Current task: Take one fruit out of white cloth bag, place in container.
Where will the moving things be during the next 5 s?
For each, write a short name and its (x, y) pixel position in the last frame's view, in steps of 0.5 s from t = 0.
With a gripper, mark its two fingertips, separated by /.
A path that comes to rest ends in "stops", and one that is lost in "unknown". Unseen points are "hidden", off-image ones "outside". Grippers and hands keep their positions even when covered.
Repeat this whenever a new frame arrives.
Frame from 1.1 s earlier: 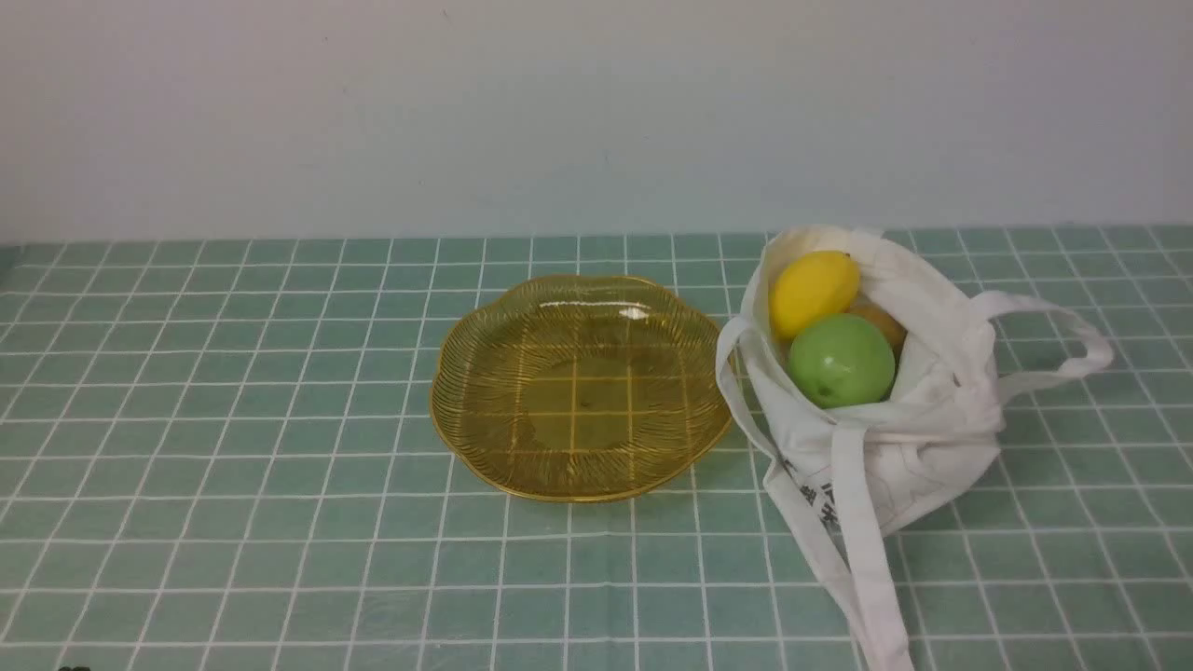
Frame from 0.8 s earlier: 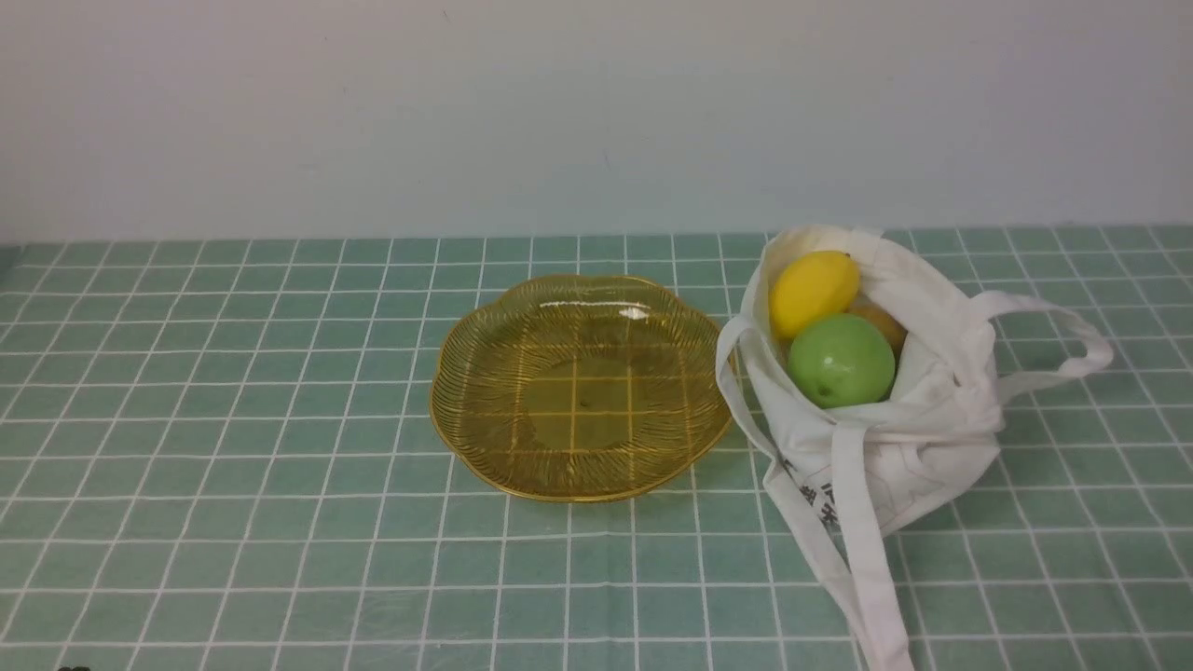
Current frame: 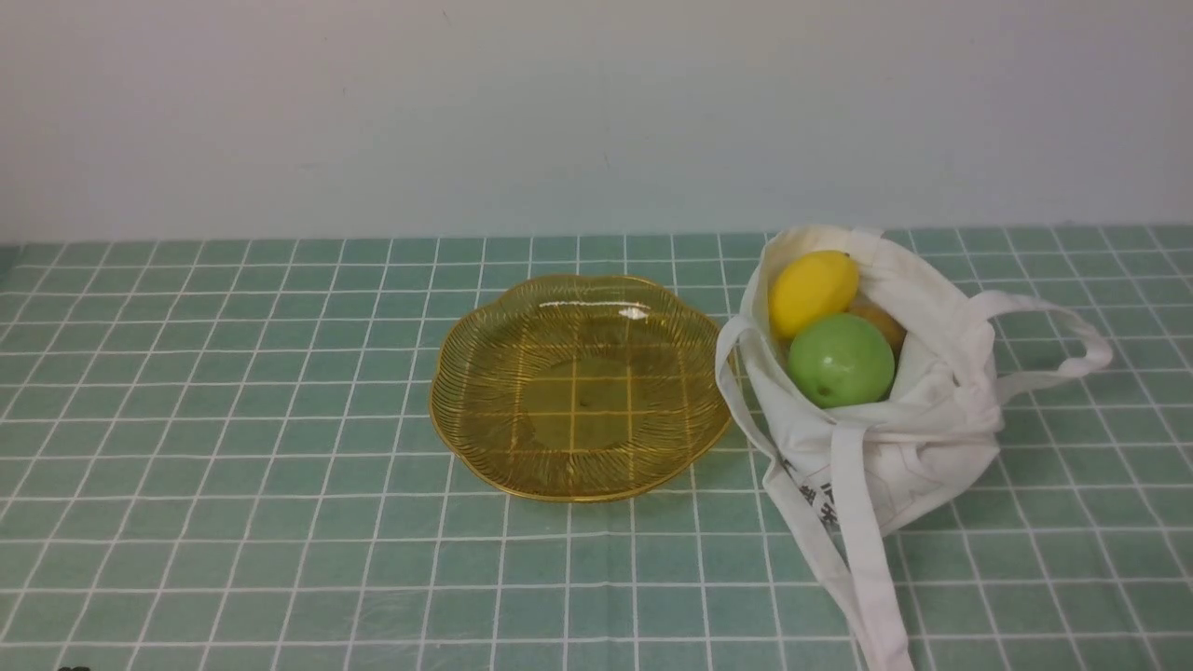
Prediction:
green apple: (841, 362) (841, 362) (841, 362) (841, 362) (841, 362) (841, 362) (842, 363) (815, 350) (733, 310) (662, 316) (613, 415)
robot's right gripper: outside outside outside outside (1061, 493)/(1064, 494) (843, 337)/(895, 331) (821, 351)/(907, 347) (817, 365)/(891, 362) (839, 204)/(925, 209) (610, 344)/(681, 328) (594, 345)/(664, 322)

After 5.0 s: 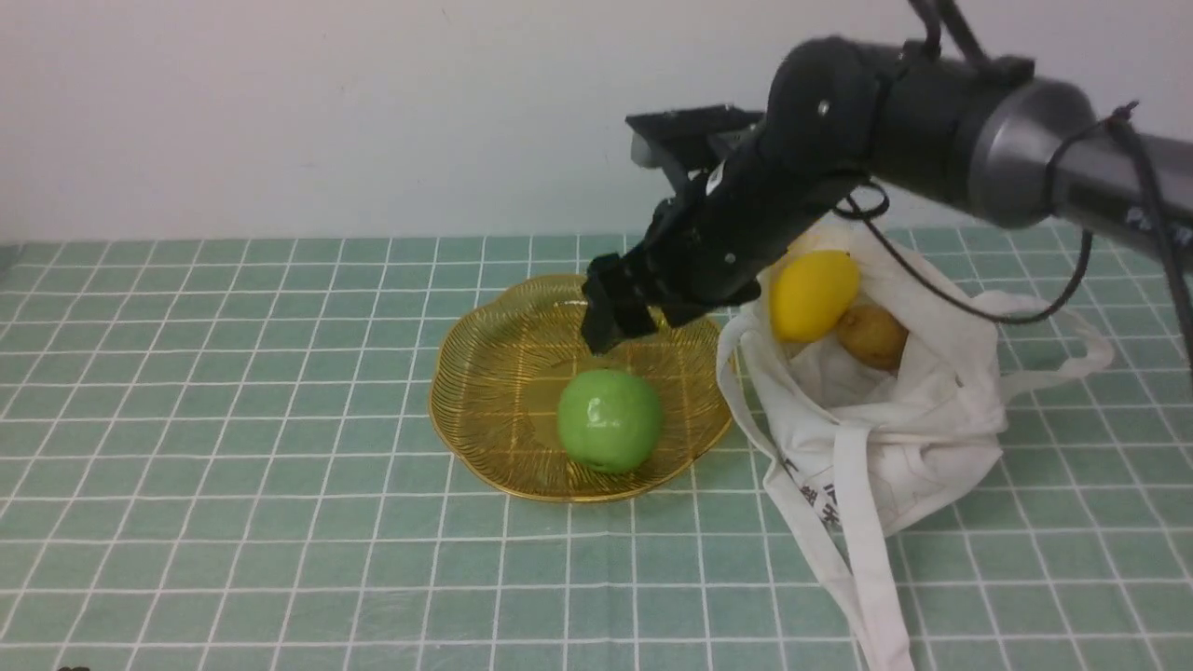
green apple: (610, 421) (565, 416) (550, 417) (570, 418) (581, 420) stops
robot's right gripper: (598, 331)/(664, 308) (898, 168)/(898, 168) (1138, 367)/(1138, 367) (1138, 375)/(1138, 375) (1136, 383)/(1136, 382) outside outside outside outside stops

